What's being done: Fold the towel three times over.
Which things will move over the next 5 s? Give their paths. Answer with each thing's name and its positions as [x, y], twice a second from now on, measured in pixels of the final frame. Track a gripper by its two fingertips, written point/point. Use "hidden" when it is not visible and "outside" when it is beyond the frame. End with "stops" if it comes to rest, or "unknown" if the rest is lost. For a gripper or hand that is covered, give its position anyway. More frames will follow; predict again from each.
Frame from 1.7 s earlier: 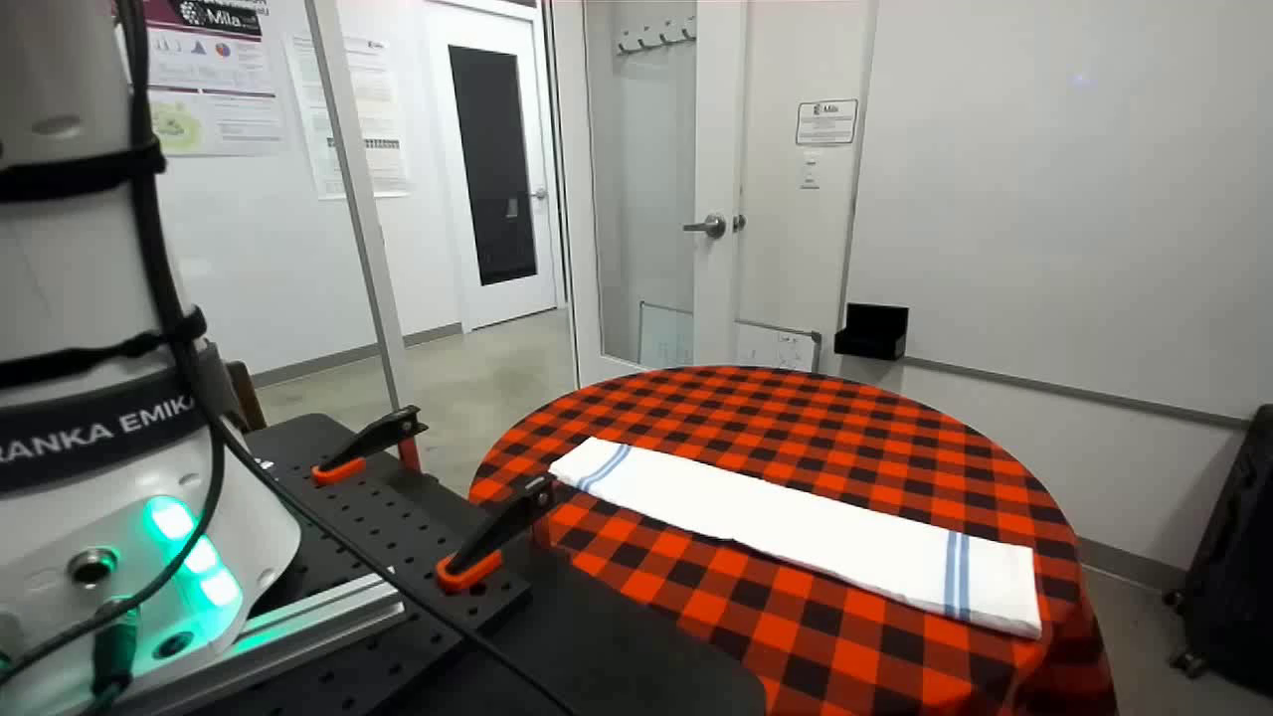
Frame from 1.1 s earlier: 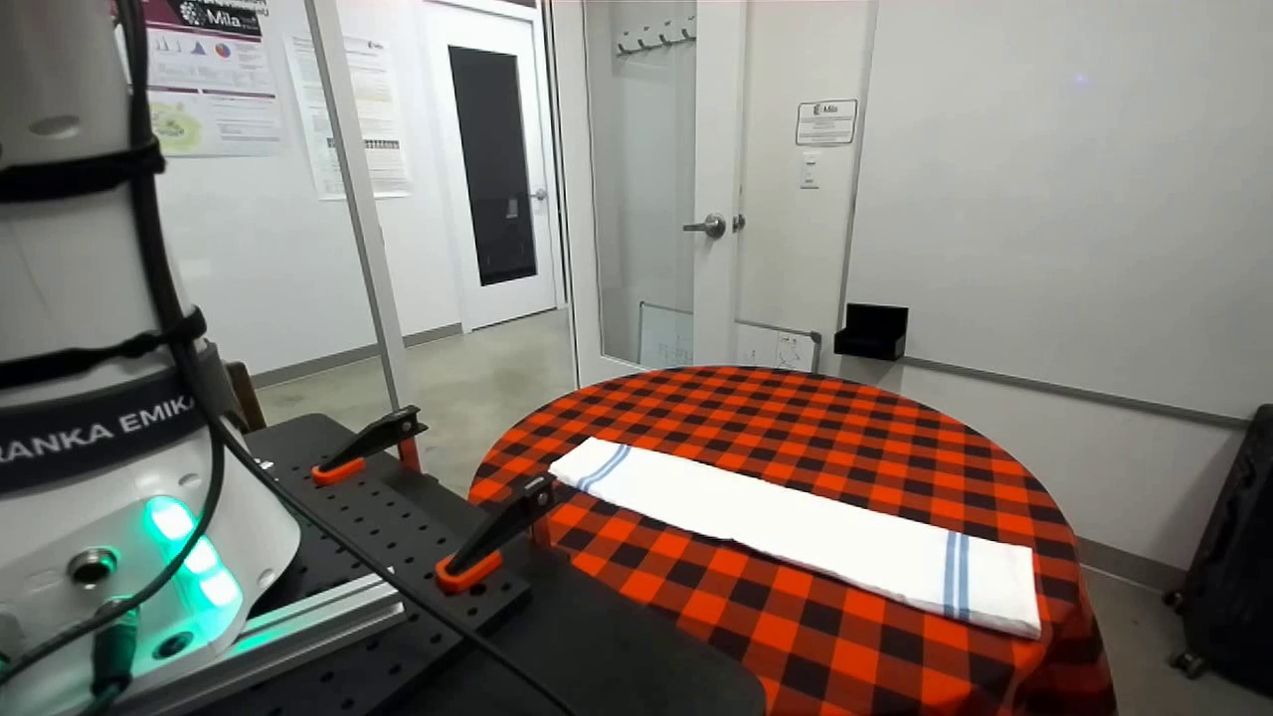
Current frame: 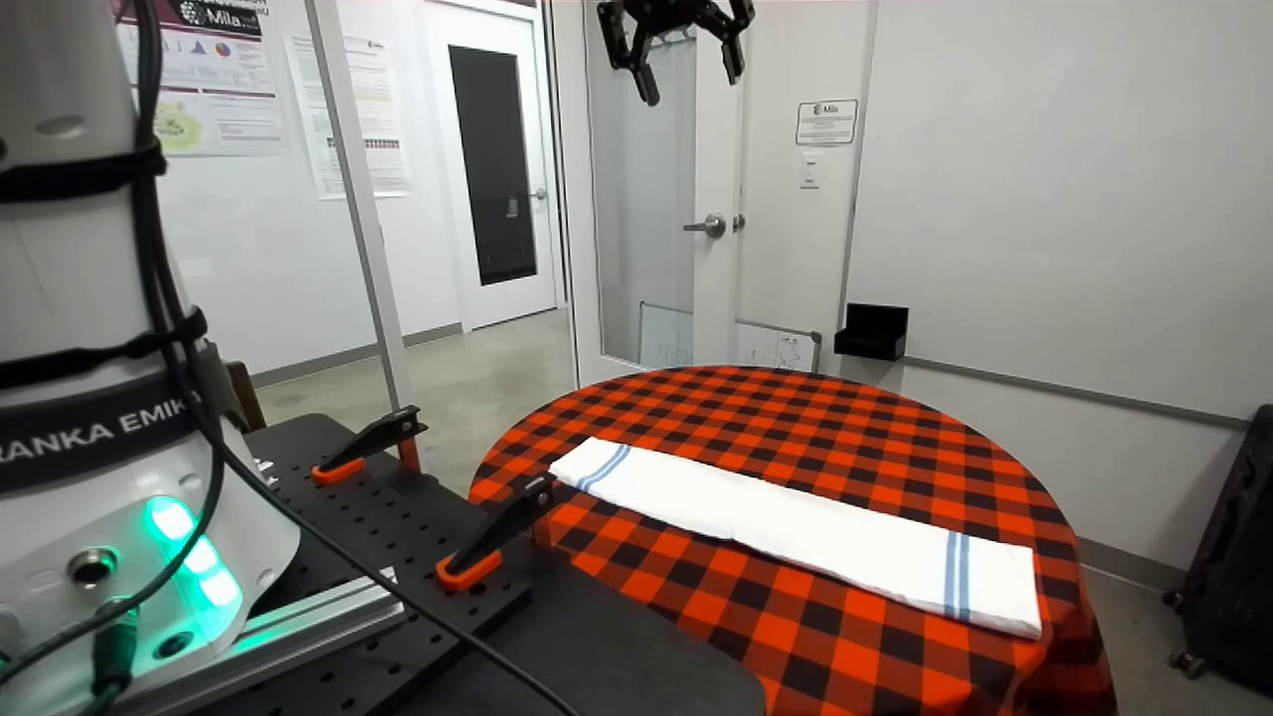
gripper: [736, 83]/[661, 105] [726, 174]/[655, 201] [719, 241]/[648, 271] [679, 281]/[617, 288] [634, 316]/[577, 317] [620, 351]/[565, 354] [651, 360]/[602, 370] [649, 382]/[603, 394] [615, 403]/[569, 411] [592, 423]/[545, 427] [595, 436]/[550, 437]

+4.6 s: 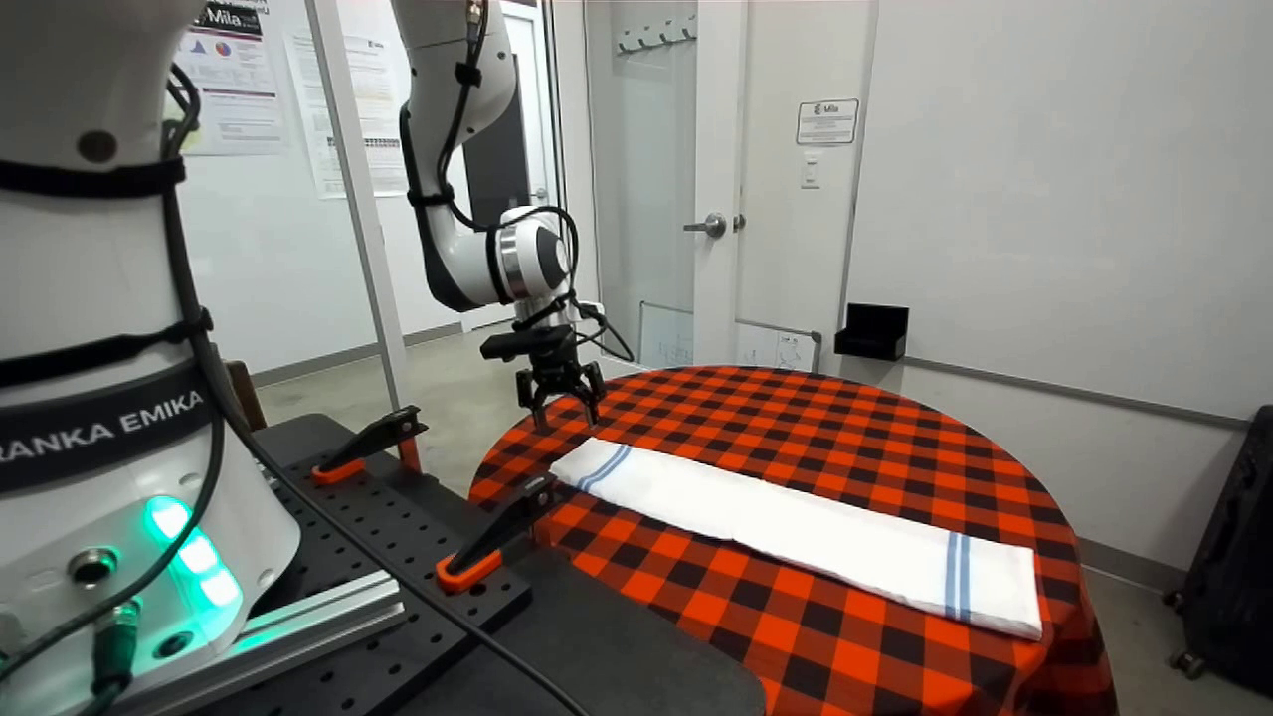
white towel with blue stripes: [788, 525] [788, 525] [788, 525] [788, 525] [790, 525] [793, 524] [798, 522] [804, 516] [806, 493] [715, 410] [694, 359]
gripper: [592, 426]/[545, 429] [597, 437]/[552, 438] [589, 444]/[545, 445] [599, 450]/[555, 455] [601, 459]/[570, 465] [599, 440]/[594, 441] [627, 390]/[624, 391] [657, 347]/[653, 348] [677, 268]/[673, 270] [657, 155]/[653, 157] [673, 106]/[668, 108]

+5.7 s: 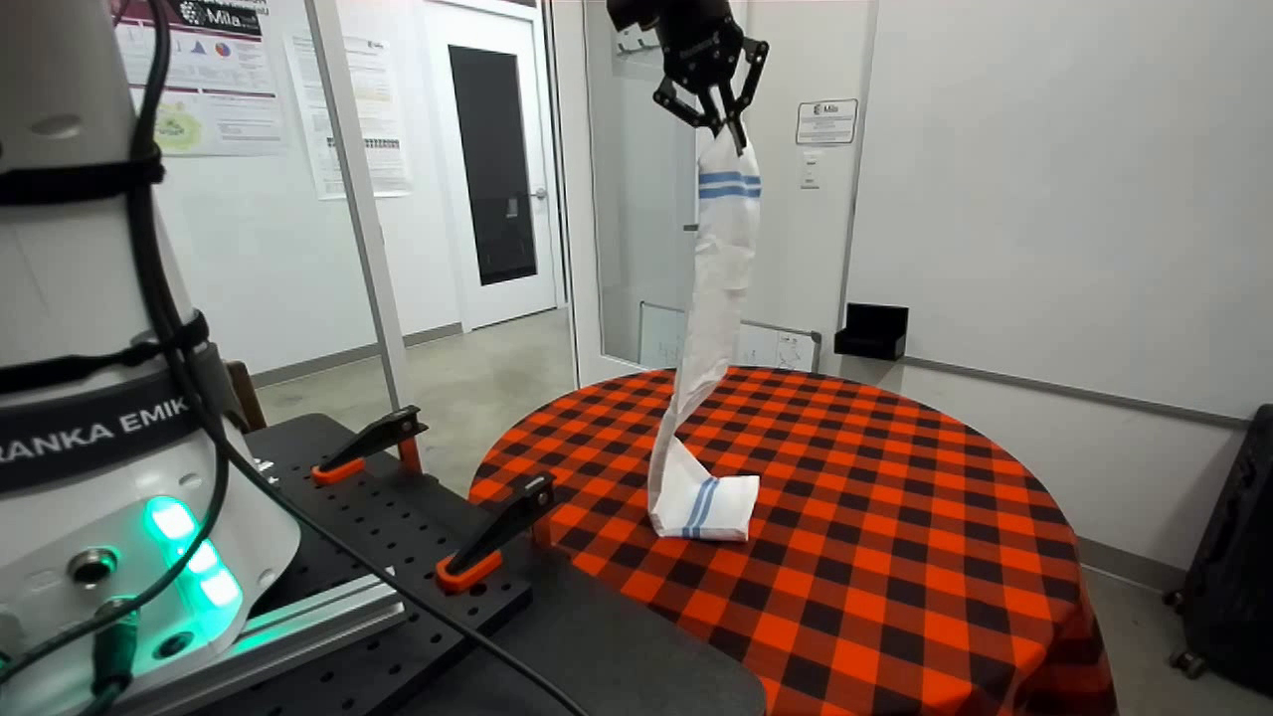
white towel with blue stripes: [708, 348] [717, 370] [786, 354] [810, 389] [789, 424] [765, 459] [739, 445] [718, 437] [710, 444] [703, 431] [693, 416]
gripper: [742, 155]/[737, 157] [769, 143]/[765, 146] [851, 123]/[847, 126] [851, 158]/[847, 161] [801, 211]/[797, 214] [734, 274]/[730, 276] [666, 280]/[662, 282] [660, 271]/[656, 272] [647, 297]/[643, 297] [637, 280]/[634, 280] [638, 265]/[635, 265]

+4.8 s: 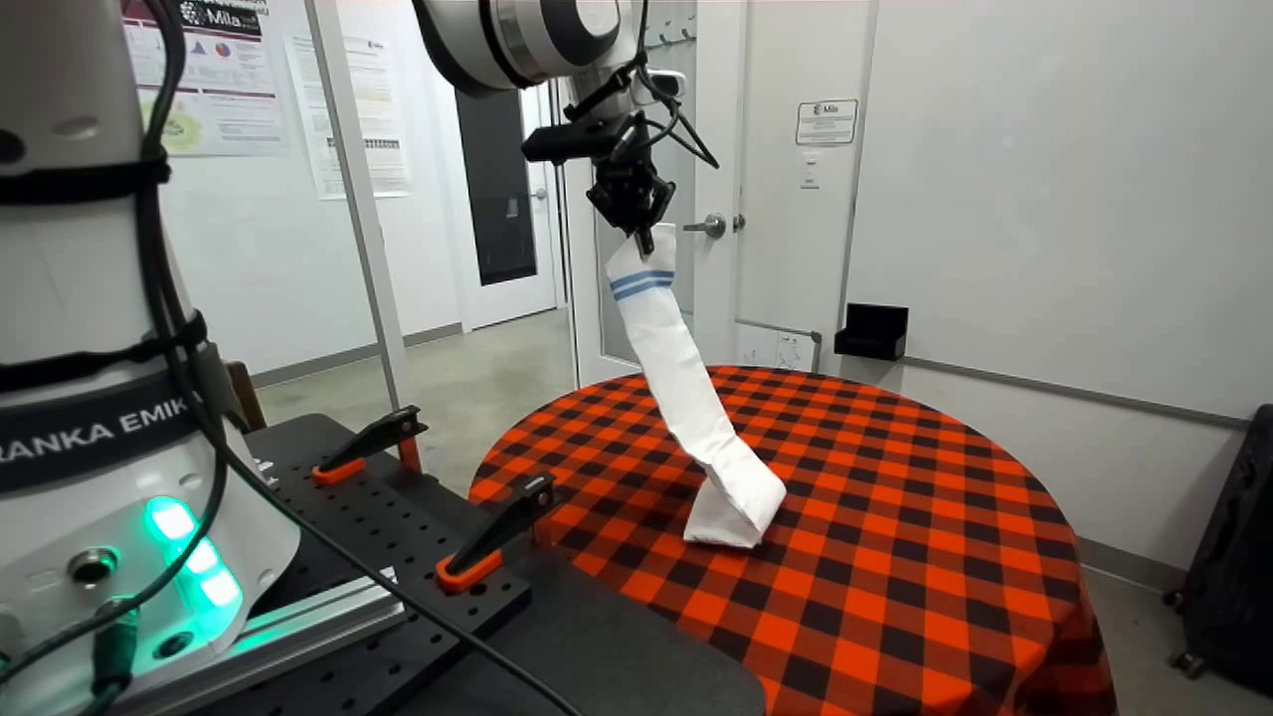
white towel with blue stripes: [698, 408] [685, 429] [692, 438] [705, 443] [728, 449] [744, 459] [744, 474] stops
gripper: [646, 257]/[643, 256] [615, 287]/[612, 286] [652, 290]/[649, 289] [727, 317]/[723, 316] [811, 330]/[807, 330] [796, 361]/[791, 360] [799, 375]/[795, 375] [802, 405]/[798, 406] [791, 408]/[787, 409] [743, 370]/[739, 370] [753, 388]/[749, 388]

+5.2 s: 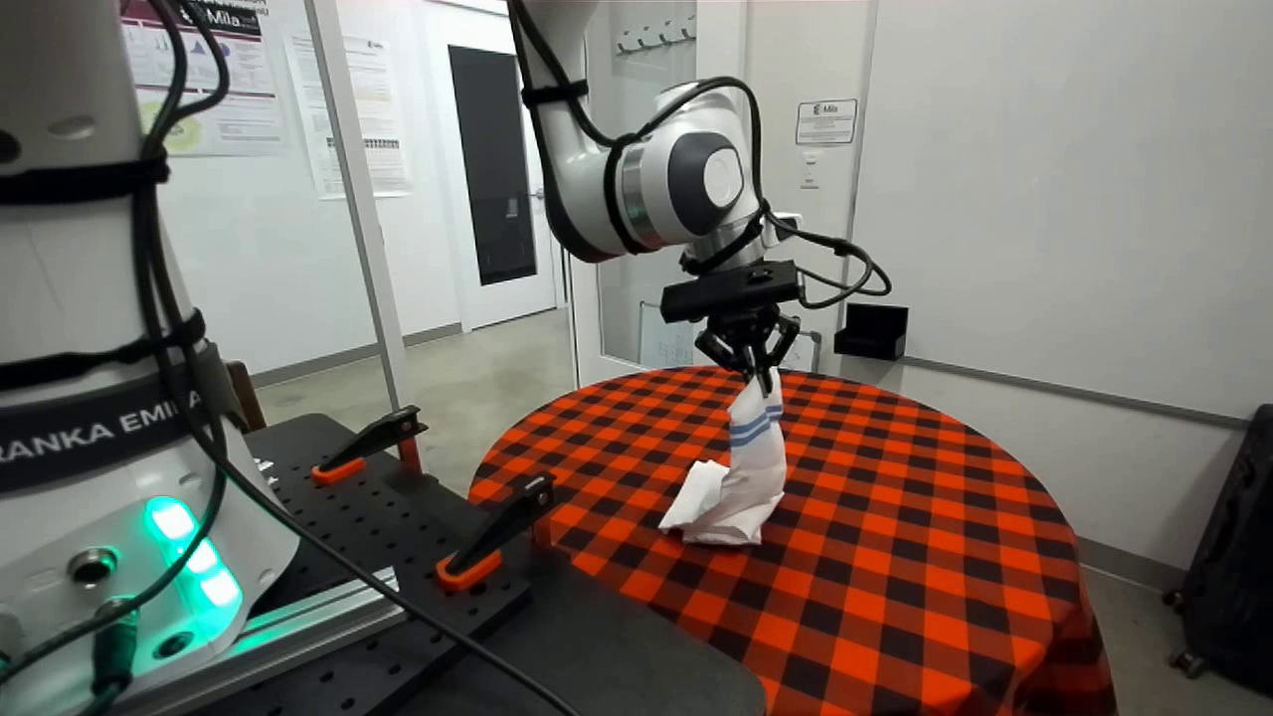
white towel with blue stripes: [736, 479] [721, 484] [708, 489] [707, 488] [705, 486] [704, 486] [703, 488] [704, 491] [707, 494] stops
gripper: [763, 394]/[759, 395] [707, 405]/[703, 405] [647, 422]/[643, 422] [637, 420]/[633, 420] [677, 409]/[673, 409] [684, 417]/[681, 416] [670, 419]/[667, 417] [673, 428]/[670, 426] [692, 451]/[689, 449] [710, 456]/[707, 454] [727, 467]/[724, 465]

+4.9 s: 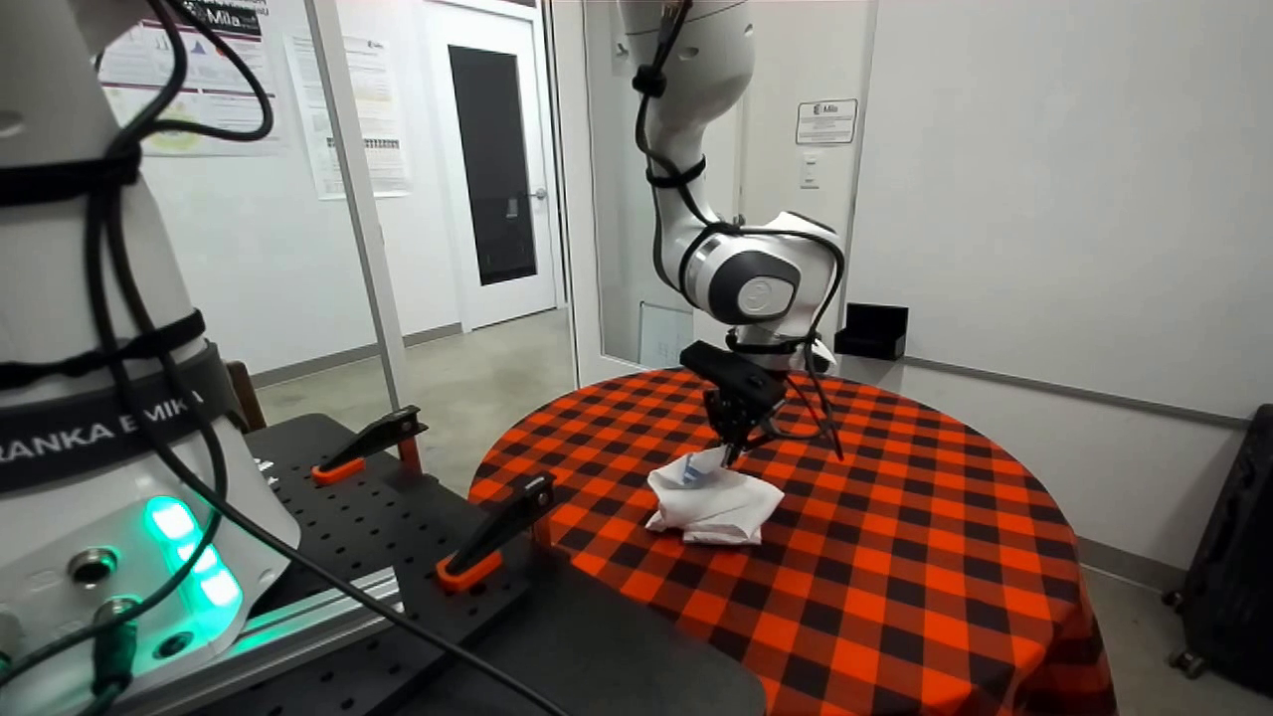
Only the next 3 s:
gripper: [726, 466]/[723, 464] [735, 474]/[730, 471] [754, 482]/[723, 464] [789, 473]/[743, 451] [844, 454]/[792, 434] [879, 382]/[810, 368] [832, 304]/[742, 294]

